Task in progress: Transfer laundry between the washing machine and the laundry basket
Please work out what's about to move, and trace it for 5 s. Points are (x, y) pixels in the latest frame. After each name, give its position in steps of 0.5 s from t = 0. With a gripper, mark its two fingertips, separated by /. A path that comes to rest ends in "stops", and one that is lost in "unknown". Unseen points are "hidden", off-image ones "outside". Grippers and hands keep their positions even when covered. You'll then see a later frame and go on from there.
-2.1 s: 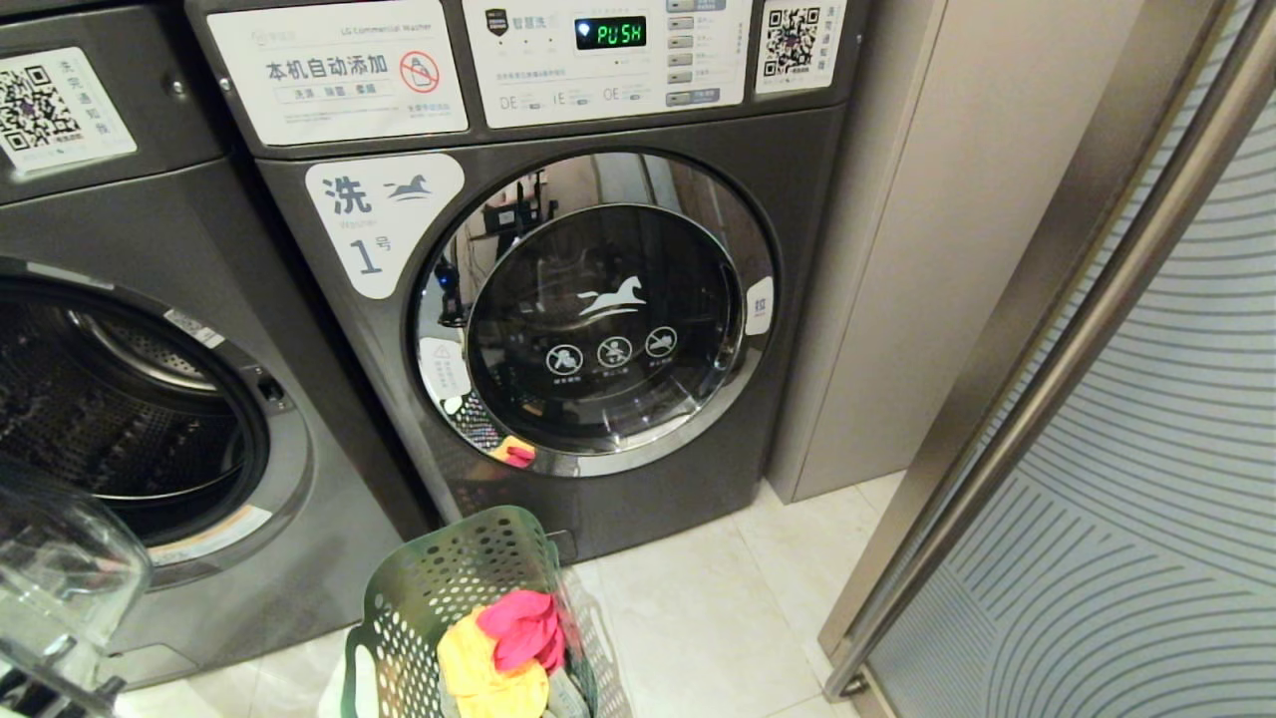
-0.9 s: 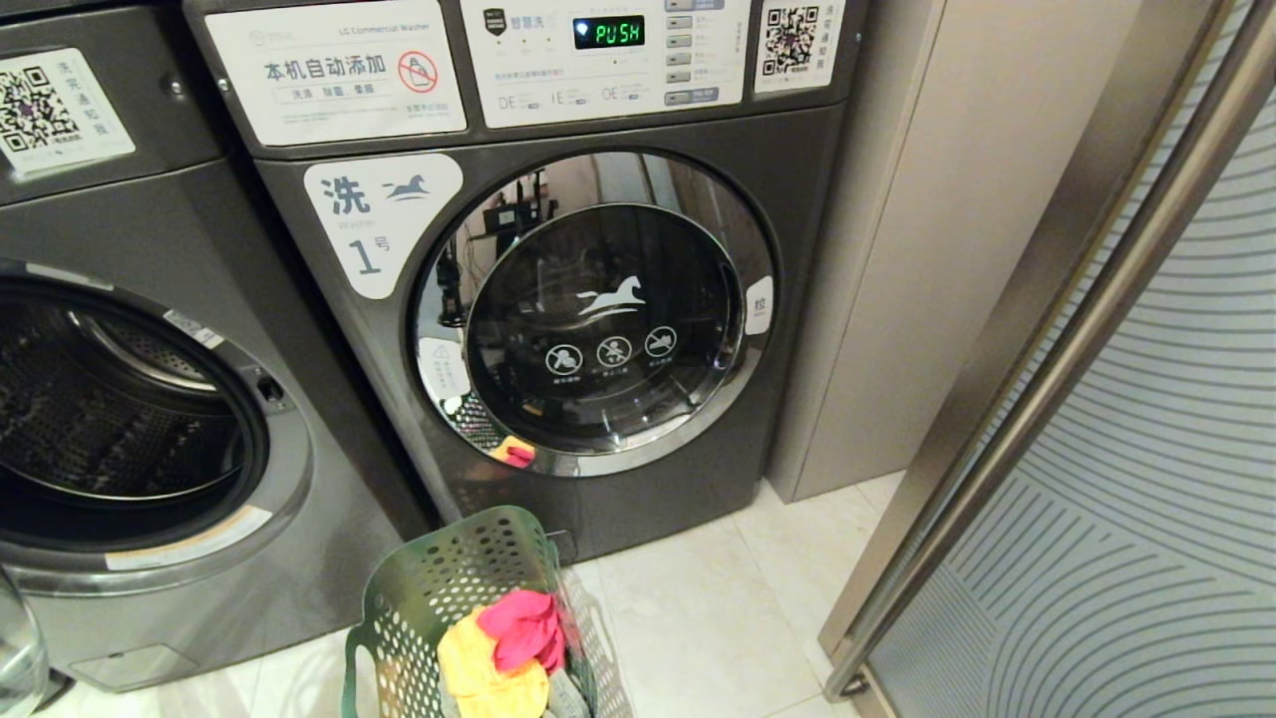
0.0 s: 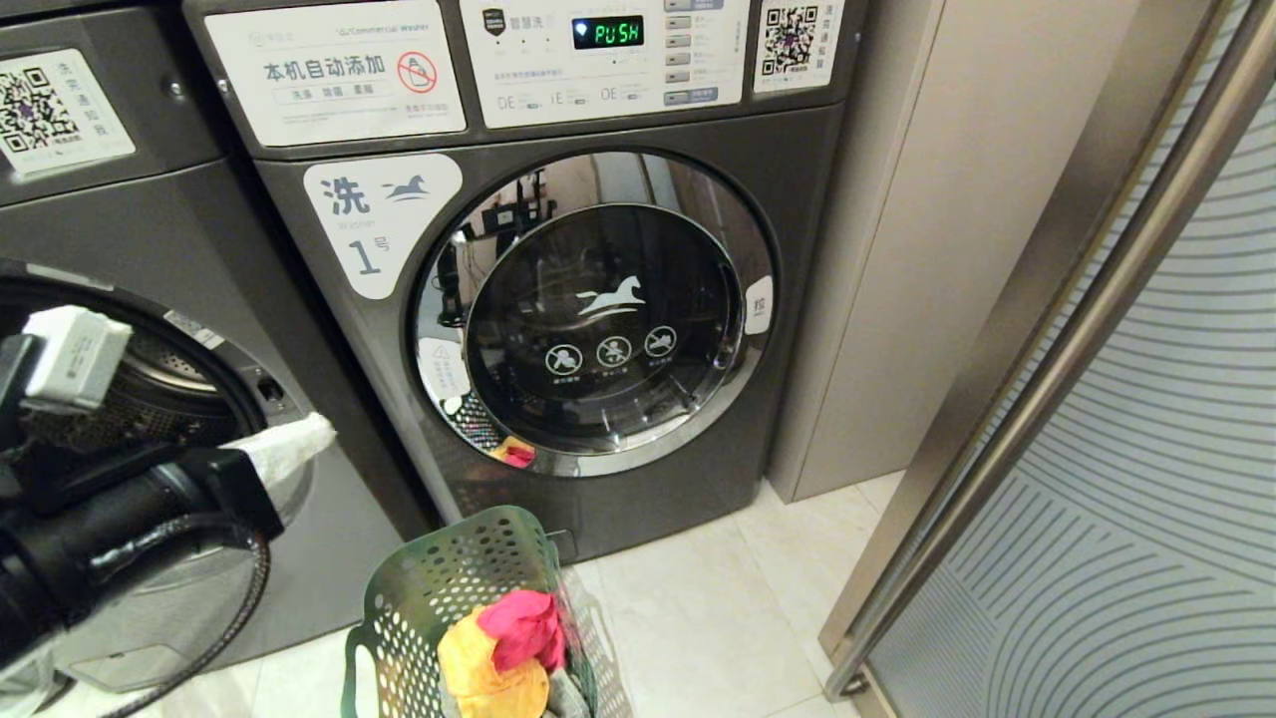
robot's left gripper: (318, 424)/(322, 424) (2, 386)/(8, 385) outside outside outside outside outside outside outside outside (71, 538)/(76, 538)

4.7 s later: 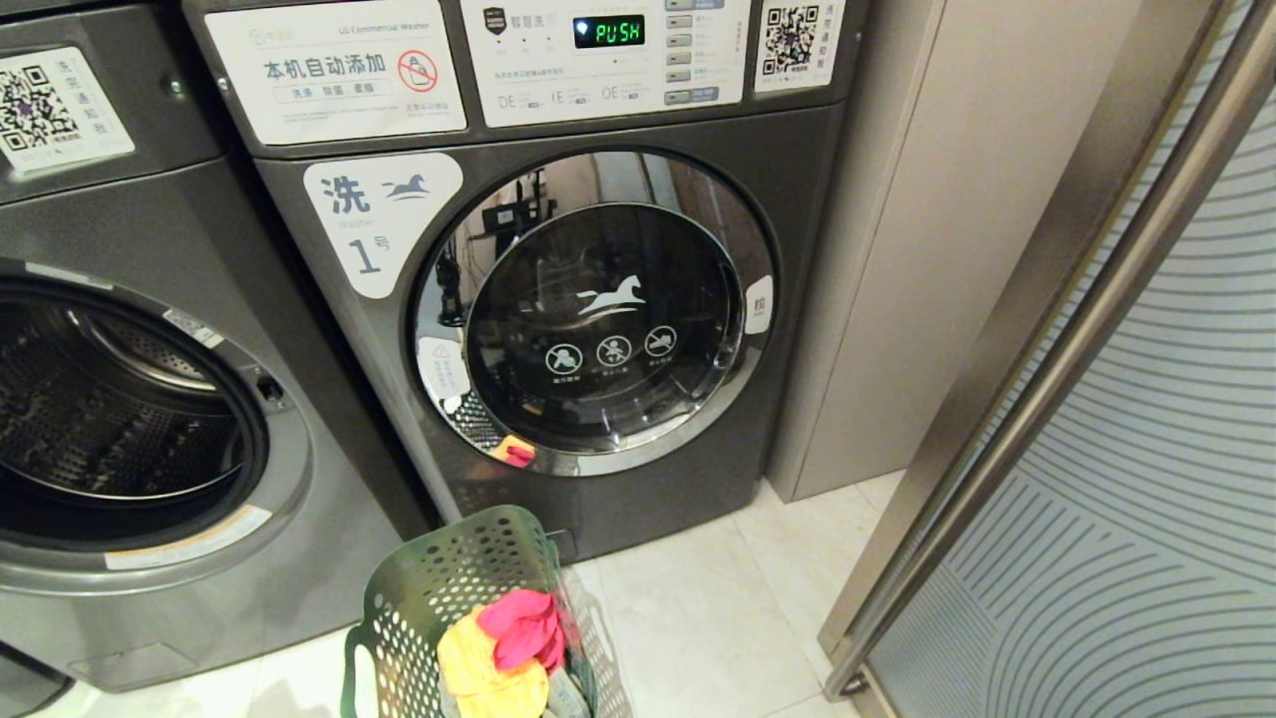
pink cloth: (522, 630) (522, 630) (522, 630) (522, 630) (522, 630) (522, 630) (522, 630) (524, 646) (526, 662) (544, 660) (596, 649)
yellow cloth: (490, 672) (490, 672) (490, 672) (490, 672) (490, 672) (490, 672) (490, 672) (490, 684) (490, 695) (508, 692) (560, 681)
robot's left gripper: outside (186, 623)/(191, 623) outside outside outside stops

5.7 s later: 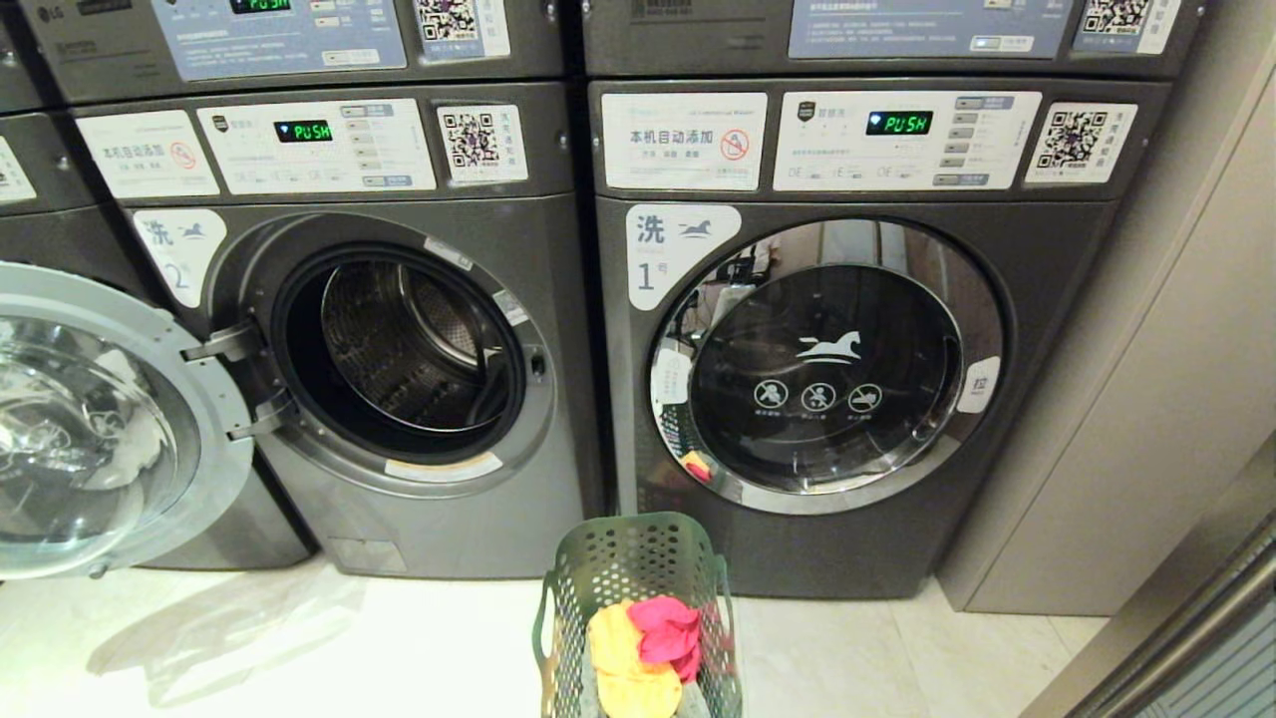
pink cloth: (666, 634) (709, 634) (753, 634) (798, 634) (848, 632) (900, 631) (931, 630) (945, 642) (965, 678) (968, 685) (971, 690)
yellow cloth: (630, 666) (675, 666) (720, 666) (769, 666) (827, 665) (889, 664) (925, 664) (935, 673) (941, 700) stops
round glass washer door: (64, 421) (92, 422) (121, 422) (155, 423) (204, 424) (259, 425) (296, 425) (295, 438) (253, 481) (243, 490) (235, 497)

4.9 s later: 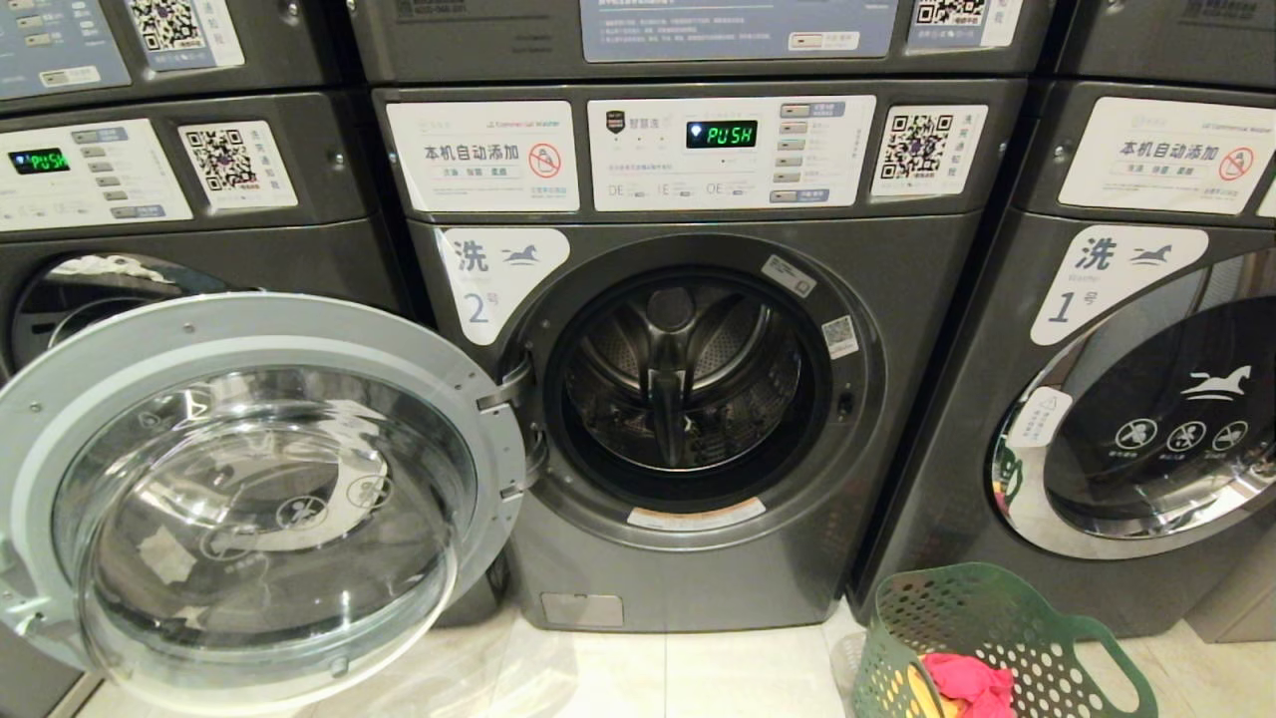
pink cloth: (971, 690) (971, 690) (971, 690) (971, 685) (972, 663) (979, 637) (987, 612) (995, 593) stops
yellow cloth: (945, 708) (945, 708) (945, 708) (946, 705) (955, 690) (970, 671) (981, 651) (988, 635) stops
round glass washer door: (235, 497) (235, 497) (235, 497) (232, 496) (207, 481) (173, 468) (134, 450) (107, 434) (96, 429) stops

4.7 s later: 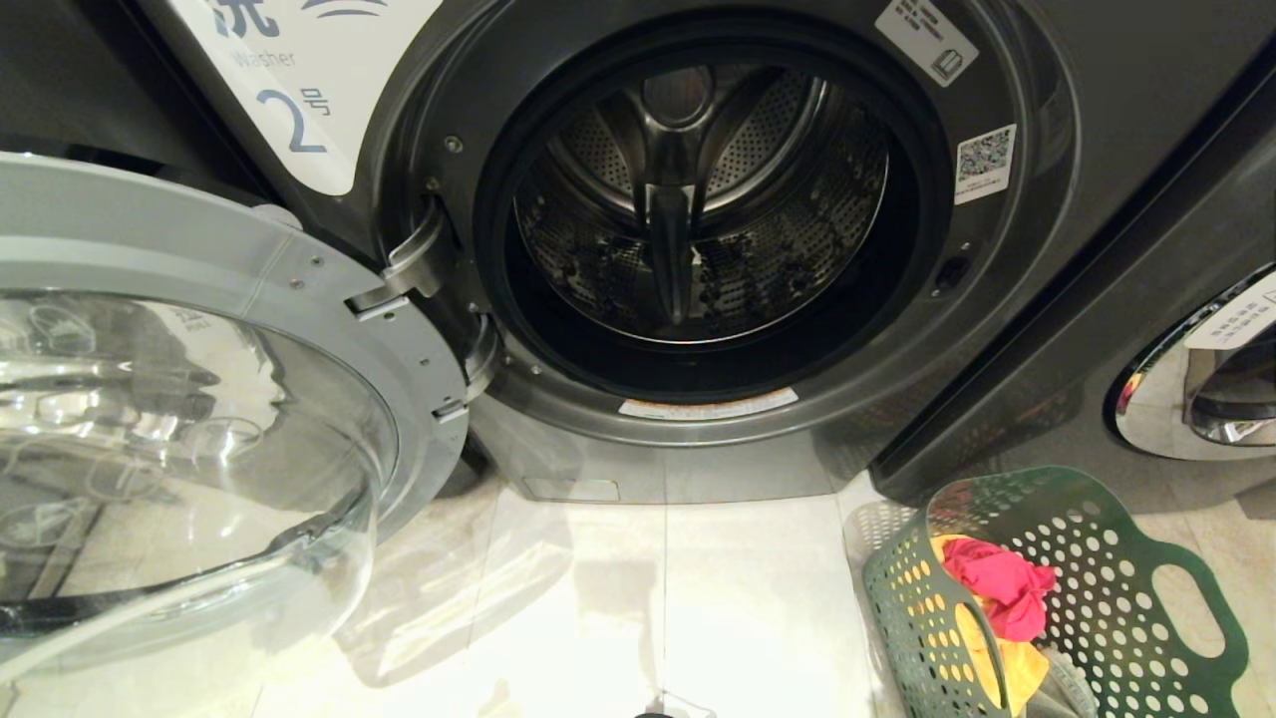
robot's right gripper: outside outside outside outside outside (1167, 617)/(1172, 619) (1106, 609)/(1147, 625) (1007, 607)/(1064, 628) (981, 600)/(1042, 618) (963, 591)/(1024, 605) (962, 606)/(1000, 615)

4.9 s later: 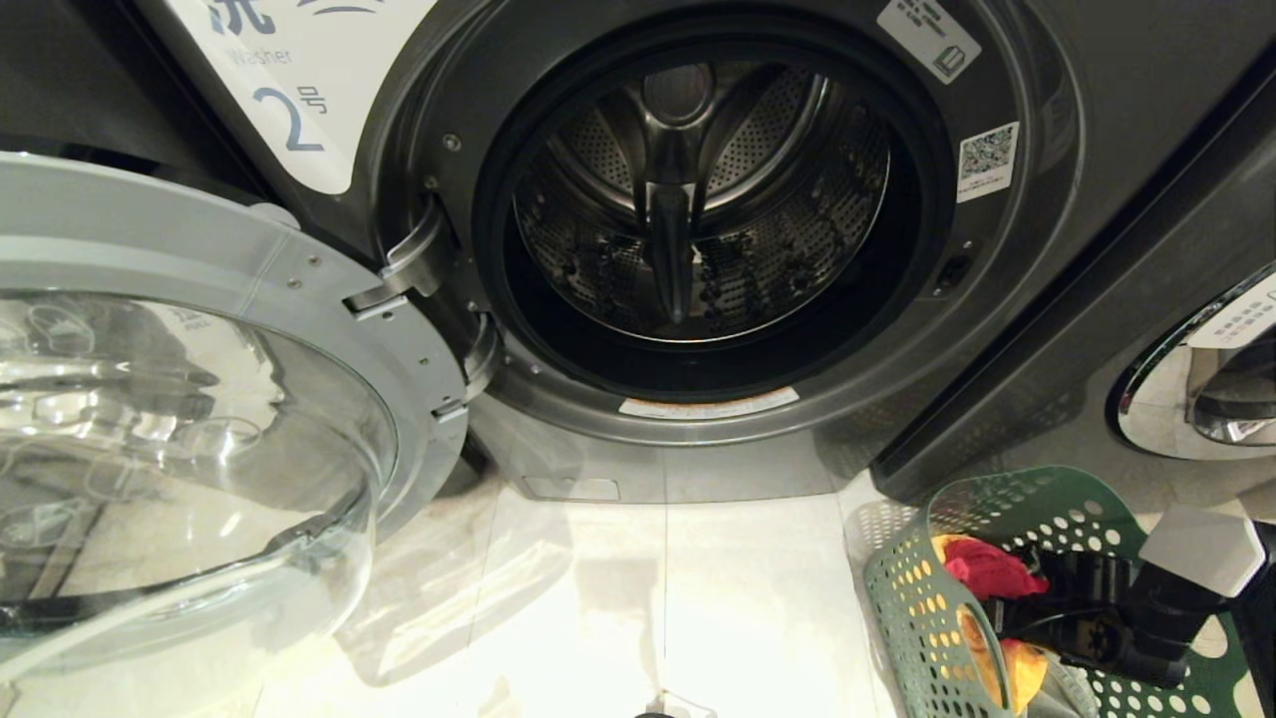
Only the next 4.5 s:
pink cloth: (995, 586) (998, 591) (1009, 597) (1044, 612) (1093, 608) (1152, 526) (1128, 412) (1043, 339) (927, 321) (861, 307)
yellow cloth: (991, 628) (991, 628) (991, 629) (997, 632) (1021, 625) (1075, 584) (1039, 504) (962, 453) (870, 437) (813, 419)
robot's right gripper: (959, 605)/(1002, 614) (981, 617)/(985, 618) (1009, 632)/(1013, 634) (1054, 640)/(1059, 642) (1102, 644)/(1108, 646) (1184, 581)/(1193, 581) (1202, 378)/(1212, 375) (1079, 323)/(1086, 319) (935, 305)/(941, 300) (840, 270)/(846, 267)

